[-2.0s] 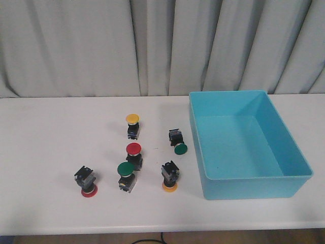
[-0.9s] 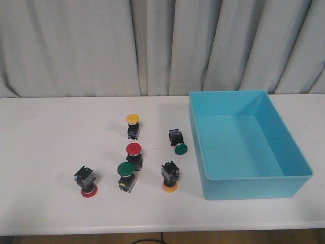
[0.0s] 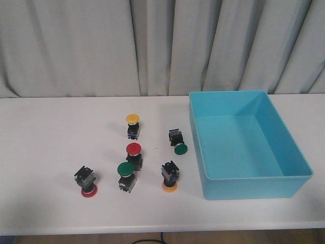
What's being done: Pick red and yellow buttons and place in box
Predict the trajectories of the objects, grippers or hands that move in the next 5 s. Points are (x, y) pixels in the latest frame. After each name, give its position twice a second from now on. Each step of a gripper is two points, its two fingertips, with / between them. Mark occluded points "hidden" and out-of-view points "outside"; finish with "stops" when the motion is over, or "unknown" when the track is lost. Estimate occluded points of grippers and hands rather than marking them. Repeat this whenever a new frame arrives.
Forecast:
red push button: (134, 157) (134, 157) (134, 157) (134, 157) (134, 157) (134, 157) (134, 157) (132, 152) (132, 138) (146, 155) (158, 166)
robot's left gripper: outside outside outside (44, 156)/(65, 170) (113, 143)/(130, 152) (130, 147)/(146, 154) (134, 150)/(146, 155) (133, 145)/(143, 149) (114, 126)/(126, 132) (151, 141)/(158, 154) (158, 153)/(161, 171)
robot's right gripper: outside outside outside outside outside outside outside outside outside outside (290, 197)/(315, 184)

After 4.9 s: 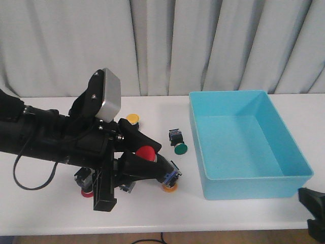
red push button: (158, 166) (157, 166) (156, 166) (156, 167) (169, 164) (203, 155) (236, 146) (259, 148) (251, 154) (249, 161) (249, 163)
robot's left gripper: (158, 153)/(161, 171) (160, 155)/(159, 176) (160, 155)/(159, 176) (160, 156)/(159, 177) (160, 156)/(159, 177) (160, 149)/(159, 186) (139, 151)/(140, 187) (134, 154)/(134, 189) stops
robot's right gripper: (312, 197)/outside (229, 185)/(238, 157) (176, 183)/(175, 151) (160, 192)/(156, 164) (159, 188)/(157, 168) (159, 188)/(157, 168) (199, 182)/(202, 166) (261, 168)/(275, 165) (246, 168)/(259, 166) (243, 170)/(259, 167) (234, 145)/(252, 141)

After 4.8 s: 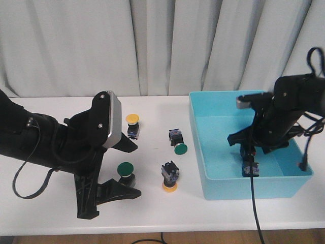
yellow push button: (133, 127) (133, 127) (133, 127) (133, 127) (133, 127) (133, 127) (134, 112) (131, 91) (108, 93) (92, 129) (117, 152)
robot's left gripper: (134, 155)/(134, 189) (134, 155)/(134, 189) (132, 150)/(136, 182) (104, 118)/(125, 129) (121, 116)/(140, 125) (129, 124)/(144, 130) (135, 124)/(144, 127) (131, 78)/(142, 81) (106, 78)/(119, 82) (70, 124)/(84, 129) (120, 148)/(132, 154)
robot's right gripper: (242, 151)/(258, 149) (233, 165)/(252, 156) (253, 192)/(273, 180) stops

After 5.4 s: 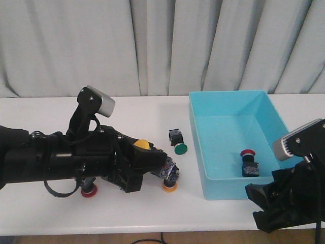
yellow push button: (155, 159) (156, 159) (157, 160) (157, 161) (159, 158) (159, 156) (159, 156) (159, 156) (162, 161) (218, 146) (246, 129)
robot's left gripper: (153, 150)/(163, 159) (156, 149)/(165, 160) (157, 151)/(166, 162) (157, 151)/(166, 162) (160, 150)/(169, 160) (161, 147)/(170, 156) (161, 147)/(170, 156) (161, 147)/(170, 156) (158, 144)/(175, 160) (155, 153)/(171, 176) (155, 155)/(170, 179)
robot's right gripper: (253, 192)/(273, 180) (253, 192)/(273, 180) (244, 182)/(266, 169) (201, 187)/(217, 161) (186, 189)/(191, 159) (156, 177)/(165, 149) (163, 176)/(169, 154) (163, 175)/(169, 155) (165, 181)/(170, 160) (239, 151)/(251, 142) (239, 140)/(252, 138)

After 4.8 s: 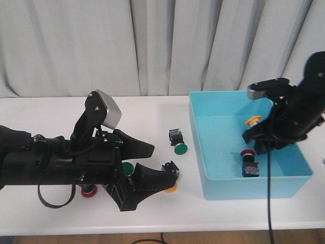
yellow push button: (258, 134) (241, 132) (231, 136) (222, 141) stops
robot's left gripper: (155, 155)/(170, 178) (155, 156)/(170, 179) (155, 156)/(170, 179) (155, 156)/(170, 179) (155, 156)/(170, 179) (156, 156)/(170, 179) (162, 167)/(163, 168) (163, 167)/(163, 167) (148, 158)/(148, 158) (20, 143)/(20, 143) outside
robot's right gripper: (258, 149)/(272, 145) (226, 142)/(238, 140) (219, 145)/(232, 143) (220, 121)/(235, 118) (255, 152)/(271, 146) (288, 186)/(304, 179) (296, 183)/(297, 183) (297, 189)/(297, 189) stops

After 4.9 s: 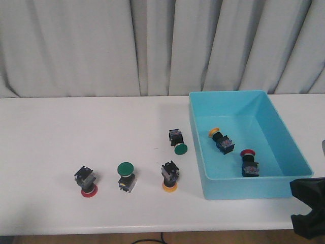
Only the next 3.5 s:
robot's right gripper: (297, 190)/(297, 190) (298, 190)/(298, 190) (298, 190)/(298, 190) (298, 190)/(298, 190) (300, 187)/(300, 187) outside outside outside

